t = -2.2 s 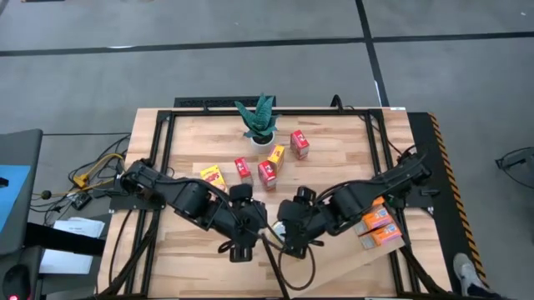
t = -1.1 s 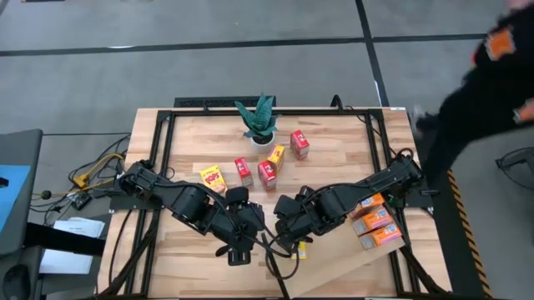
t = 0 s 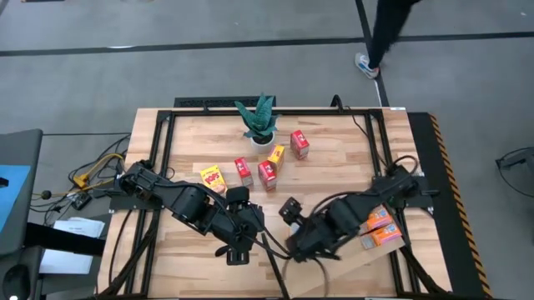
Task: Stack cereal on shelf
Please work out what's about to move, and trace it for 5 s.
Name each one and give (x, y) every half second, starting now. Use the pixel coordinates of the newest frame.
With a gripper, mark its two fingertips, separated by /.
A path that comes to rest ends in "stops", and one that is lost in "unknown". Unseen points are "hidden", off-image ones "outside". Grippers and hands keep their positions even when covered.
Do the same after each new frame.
robot's right gripper: (306, 235)/(288, 218) (306, 228)/(286, 217) (305, 228)/(285, 221) (302, 226)/(285, 221) (298, 223)/(285, 218) (297, 226)/(290, 222) (310, 235)/(298, 222) (302, 230)/(282, 211) (300, 229)/(280, 214) (305, 225)/(287, 213) (303, 225)/(287, 214)

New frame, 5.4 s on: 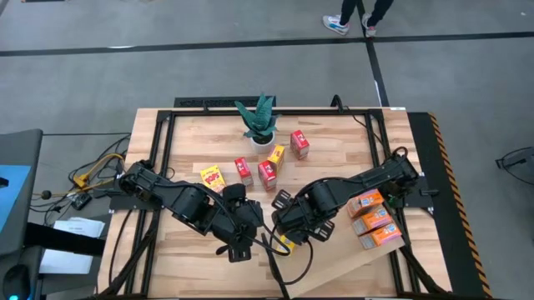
yellow Corn Pops cereal box: (290, 234) (293, 236) (297, 238) (294, 222) (309, 253) stops
robot's left gripper: (254, 216)/(256, 234) (253, 216)/(254, 234) (257, 218)/(257, 236) (282, 222)/(280, 241) (287, 208)/(284, 231) (302, 227)/(301, 245) (314, 231)/(312, 245) (319, 241)/(315, 253) stops
robot's right gripper: (301, 223)/(290, 216) (305, 221)/(297, 215) (308, 214)/(300, 210) (306, 206)/(301, 206) (321, 232)/(318, 234) (321, 232)/(320, 235) (322, 233)/(321, 236) (321, 232)/(320, 234) (321, 232)/(320, 235) (322, 233)/(321, 235) (333, 247)/(337, 249)

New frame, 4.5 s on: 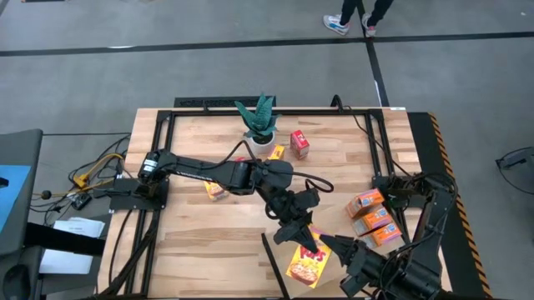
yellow Corn Pops cereal box: (310, 257) (309, 256) (321, 239) (328, 226) (335, 217) (338, 211) (337, 214) (337, 216) (335, 213) stops
robot's left gripper: (320, 245)/(317, 252) (320, 244)/(317, 251) (327, 235)/(324, 246) (328, 210)/(332, 224) (332, 205)/(337, 217) (335, 200)/(340, 212) (337, 205)/(342, 218) (337, 208)/(343, 229) (331, 202)/(339, 226) (319, 203)/(325, 228) (266, 170)/(270, 196)
robot's right gripper: (322, 233)/(321, 235) (333, 247)/(337, 249) (348, 273)/(354, 260) (370, 287)/(369, 280) (368, 285)/(367, 282) (368, 285)/(368, 282) (369, 288)/(368, 285) (367, 289)/(367, 280) (362, 288)/(362, 275) (349, 266)/(350, 258) (361, 251)/(360, 244)

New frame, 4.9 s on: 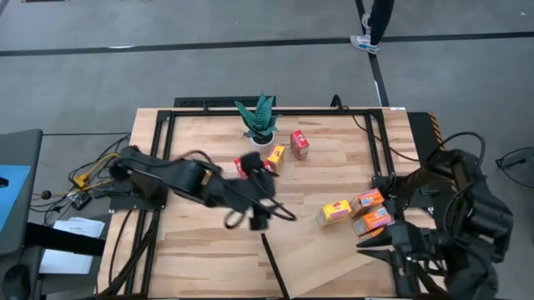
red cereal box: (244, 172) (244, 172) (244, 172) (244, 172) (244, 172) (244, 171) (244, 171) (246, 169) (248, 171) (248, 179) (245, 190)
robot's left gripper: (279, 176)/(283, 202) (243, 167)/(247, 189) (248, 169)/(242, 189) (250, 162)/(241, 178) (248, 160)/(236, 175) (247, 166)/(237, 177) (246, 165)/(239, 175) (245, 164)/(241, 172) (245, 168)/(244, 177) (247, 172)/(248, 181) (244, 186)/(245, 195)
robot's right gripper: (357, 250)/(357, 244) (360, 260)/(359, 253) (358, 256)/(357, 249) (352, 248)/(352, 240) (340, 234)/(341, 227) (335, 227)/(336, 220) (335, 227)/(336, 220) (335, 228)/(336, 221) (337, 230)/(338, 223) (337, 230)/(338, 222) (340, 151)/(344, 141)

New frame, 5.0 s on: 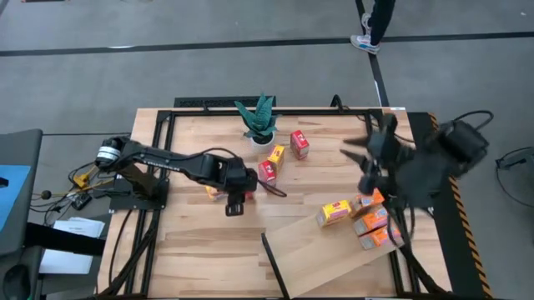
robot's left gripper: (244, 186)/(245, 195) (243, 193)/(244, 202) (244, 193)/(246, 209) (237, 193)/(239, 213) (231, 189)/(233, 209) (227, 175)/(232, 196) (228, 174)/(234, 195) stops
robot's right gripper: (340, 151)/(344, 141) (324, 143)/(329, 126) (296, 152)/(293, 134) (273, 156)/(267, 141) (288, 148)/(284, 133) (291, 142)/(289, 127) (281, 156)/(275, 142) (278, 159)/(271, 147) (278, 164)/(271, 151) (275, 156)/(267, 143) (279, 155)/(270, 143)

